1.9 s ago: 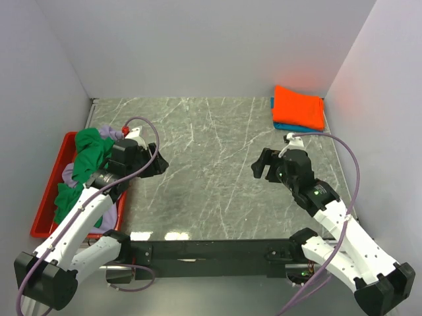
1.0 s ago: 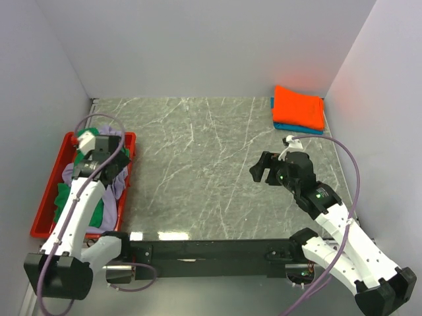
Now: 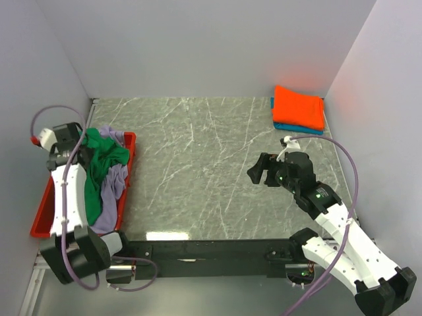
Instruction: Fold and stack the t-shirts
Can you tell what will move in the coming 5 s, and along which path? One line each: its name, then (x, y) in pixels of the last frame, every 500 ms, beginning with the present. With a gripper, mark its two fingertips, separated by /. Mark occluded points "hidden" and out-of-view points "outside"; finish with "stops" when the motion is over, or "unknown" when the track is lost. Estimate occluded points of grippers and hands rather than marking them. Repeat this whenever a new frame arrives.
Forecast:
green t-shirt: (94, 168) (102, 142) (173, 139) (226, 150) (220, 176) (215, 183) stops
robot's left gripper: (86, 158)/(86, 158) (86, 84)/(86, 84) (195, 77)/(195, 77) (223, 103)/(223, 103) (162, 183)/(173, 177) (198, 162)/(210, 161) (222, 173)/(231, 176) (224, 177)/(233, 180) (224, 177)/(225, 177) (210, 168)/(210, 168) (186, 166)/(186, 166)
robot's right gripper: (248, 171)/(266, 172) (246, 167)/(263, 168) (248, 164)/(266, 165) (257, 161)/(276, 164) (254, 175)/(271, 179) (256, 173)/(272, 179) (270, 171)/(285, 179) (268, 172)/(283, 181) (268, 174)/(282, 183) (267, 173)/(280, 182) (279, 171)/(286, 178)

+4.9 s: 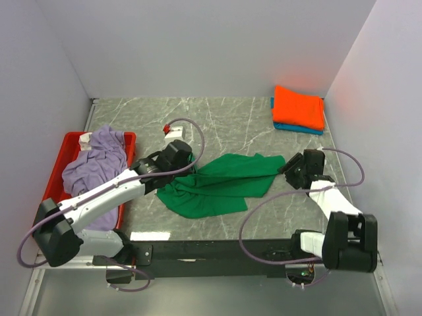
green t-shirt: (214, 183) (214, 183) (215, 183) (215, 170) (207, 144) (212, 134) (222, 113) (219, 76) (216, 127) (216, 149) (216, 152)
robot's left gripper: (188, 165)/(188, 165) (183, 168)/(183, 168) (182, 168)/(182, 168) (169, 143)/(169, 143) (129, 95)/(129, 95) (101, 78)/(101, 78) (143, 34)/(143, 34) (137, 18)/(137, 18) (162, 163)/(162, 163) (159, 187)/(160, 186) (152, 184)/(156, 179)
robot's right gripper: (279, 170)/(286, 178) (278, 167)/(283, 175) (281, 169)/(281, 169) (289, 144)/(289, 144) (317, 99)/(317, 99) (327, 87)/(327, 87) (300, 65)/(300, 65) (303, 50)/(303, 50) (278, 163)/(278, 163) (278, 181)/(278, 181) (282, 180)/(285, 185)

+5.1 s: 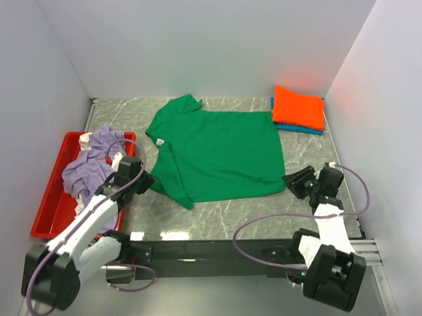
robot's left gripper: (151, 182)/(154, 178) (156, 170)/(156, 170) (149, 175)/(149, 175) (146, 185)/(146, 185) (144, 188)/(144, 188) (150, 174)/(150, 174) (148, 186)/(148, 186) (144, 197)/(144, 197) (144, 201)/(144, 201) (150, 186)/(154, 182) (158, 184)/(164, 181)
robot's right gripper: (283, 177)/(286, 183) (274, 170)/(279, 176) (267, 168)/(272, 174) (265, 172)/(269, 178) (264, 170)/(268, 176) (264, 170)/(268, 176) (264, 169)/(268, 176) (264, 170)/(268, 176) (265, 170)/(269, 176) (270, 169)/(275, 174) (271, 171)/(276, 177)

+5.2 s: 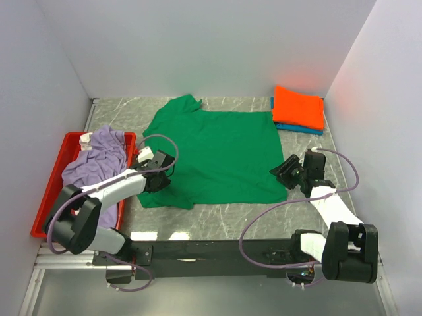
robot's right gripper: (271, 171)/(276, 177) (271, 172)/(276, 178) (270, 173)/(276, 180) (270, 173)/(276, 179) (273, 176)/(278, 182) (289, 190)/(293, 196) (288, 202)/(291, 207) (283, 201)/(286, 206) (284, 200)/(285, 201) stops

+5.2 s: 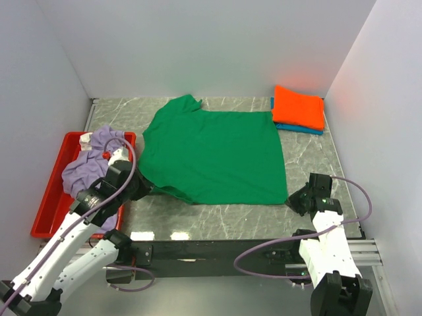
green t-shirt: (213, 154) (211, 151) (209, 145) (209, 142) stops
robot's left gripper: (153, 184)/(153, 184) (157, 162)/(157, 162) (150, 143)/(150, 143) (156, 131)/(156, 131) (161, 123)/(161, 123) (158, 122)/(158, 122) (154, 121)/(154, 121) (147, 128)/(159, 120) (142, 169)/(152, 158) (139, 174)/(149, 164) (143, 177)/(150, 170)
robot's right gripper: (286, 202)/(286, 202) (285, 178)/(285, 178) (279, 157)/(279, 157) (280, 153)/(280, 153) (284, 158)/(284, 158) (284, 154)/(284, 154) (283, 150)/(283, 150) (281, 147)/(286, 154) (278, 180)/(282, 185) (279, 177)/(281, 180) (278, 176)/(278, 176)

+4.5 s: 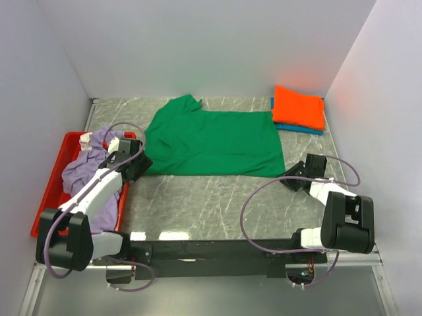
green t-shirt: (210, 141) (210, 141) (210, 141) (210, 141) (210, 141) (210, 141) (210, 141) (212, 143) (216, 150) (216, 158) (215, 160)
robot's left gripper: (139, 174)/(149, 164) (143, 177)/(150, 170) (142, 173)/(148, 167) (144, 170)/(144, 170) (144, 169)/(144, 169) (144, 169)/(144, 169) (144, 170)/(144, 170) (143, 169)/(143, 169) (144, 178)/(144, 178) (144, 191)/(144, 191) (139, 190)/(148, 180)
robot's right gripper: (278, 177)/(280, 180) (278, 176)/(278, 176) (279, 175)/(279, 175) (283, 177)/(283, 177) (285, 174)/(287, 177) (281, 174)/(283, 178) (282, 177)/(282, 177) (290, 178)/(290, 178) (294, 183)/(294, 183) (296, 191)/(296, 191) (291, 184)/(298, 196)

